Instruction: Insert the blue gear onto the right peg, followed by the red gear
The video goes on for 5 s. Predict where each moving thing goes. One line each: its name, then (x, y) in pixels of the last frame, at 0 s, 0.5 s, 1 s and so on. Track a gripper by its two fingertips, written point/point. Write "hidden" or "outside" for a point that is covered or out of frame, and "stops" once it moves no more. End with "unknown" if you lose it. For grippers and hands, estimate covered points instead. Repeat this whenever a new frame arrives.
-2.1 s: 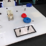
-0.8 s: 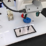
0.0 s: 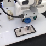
blue gear: (27, 20) (27, 20) (27, 20) (28, 20) (29, 20) (30, 18) (30, 20) (30, 22) (29, 24) (29, 26) (29, 26)
robot gripper: (23, 22)/(35, 20) (23, 22)/(35, 20) (23, 22)/(34, 20) (23, 22)/(33, 20) (25, 22)/(33, 20) (26, 20)/(35, 18) (26, 22)/(35, 20) (25, 24)/(35, 22) (25, 26)/(34, 24) (24, 28)/(34, 26) (24, 28)/(34, 26)

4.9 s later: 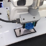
blue gear: (29, 26) (29, 26) (29, 26) (29, 26) (29, 27) (29, 29) (28, 29) stops
robot gripper: (24, 28)/(34, 26) (24, 28)/(34, 26) (24, 28)/(34, 26) (24, 29)/(34, 27) (24, 29)/(34, 27) (24, 31)/(34, 29) (24, 31)/(34, 29) (23, 28)/(37, 25) (23, 22)/(36, 19) (21, 17)/(33, 15) (19, 15)/(30, 14)

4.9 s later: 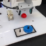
red gear: (24, 16) (24, 16) (24, 16) (24, 16) (24, 16) (25, 13) (27, 12) (29, 15) (31, 18) (33, 21) (32, 24)
robot gripper: (20, 15)/(31, 14) (19, 16)/(29, 15) (18, 18)/(29, 16) (19, 18)/(29, 16) (21, 17)/(27, 16) (22, 15)/(28, 14) (24, 14)/(30, 13) (26, 17)/(32, 16) (28, 20)/(35, 19) (29, 23)/(36, 22) (28, 26)/(36, 25)

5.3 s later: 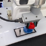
red gear: (32, 26) (31, 25) (31, 24) (31, 24) (30, 25) (30, 24) (30, 25) (30, 25) (30, 25) (30, 25) (30, 25)
robot gripper: (28, 28)/(35, 27) (27, 27)/(35, 26) (27, 27)/(35, 25) (27, 27)/(34, 25) (27, 27)/(34, 26) (27, 27)/(34, 25) (26, 27)/(34, 26) (27, 27)/(34, 26) (27, 27)/(34, 26) (27, 27)/(34, 26) (26, 27)/(34, 25)

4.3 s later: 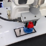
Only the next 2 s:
red gear: (30, 25) (30, 25) (29, 25) (29, 27) (29, 28)
robot gripper: (27, 27)/(34, 26) (26, 27)/(34, 26) (26, 27)/(33, 26) (25, 29)/(33, 27) (25, 30)/(33, 29)

